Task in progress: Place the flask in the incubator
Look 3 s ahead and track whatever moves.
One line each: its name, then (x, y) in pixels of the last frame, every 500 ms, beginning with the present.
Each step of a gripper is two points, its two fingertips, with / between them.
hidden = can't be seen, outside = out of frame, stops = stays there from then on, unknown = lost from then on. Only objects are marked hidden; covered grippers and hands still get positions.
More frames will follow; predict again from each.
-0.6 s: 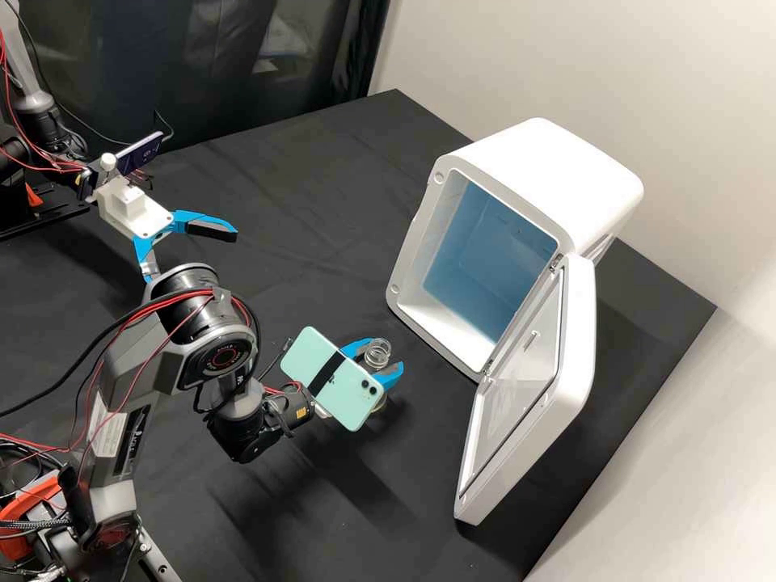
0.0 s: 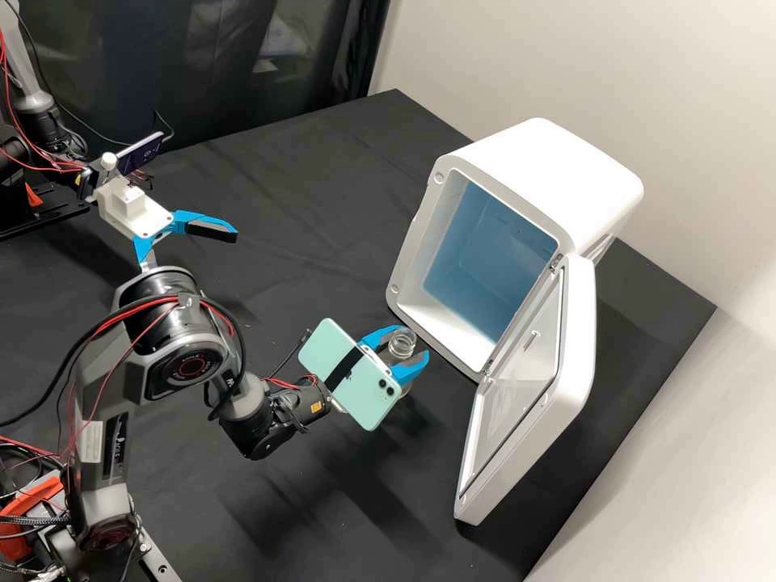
clear glass flask: (395, 370) (422, 347) (449, 324) (466, 306) (471, 295) (482, 288) (472, 288)
right gripper: (405, 329)/(428, 354) (431, 307)/(455, 332) (458, 285)/(482, 311) (476, 270)/(499, 295) (485, 264)/(504, 287) (497, 256)/(515, 279) (488, 258)/(506, 282)

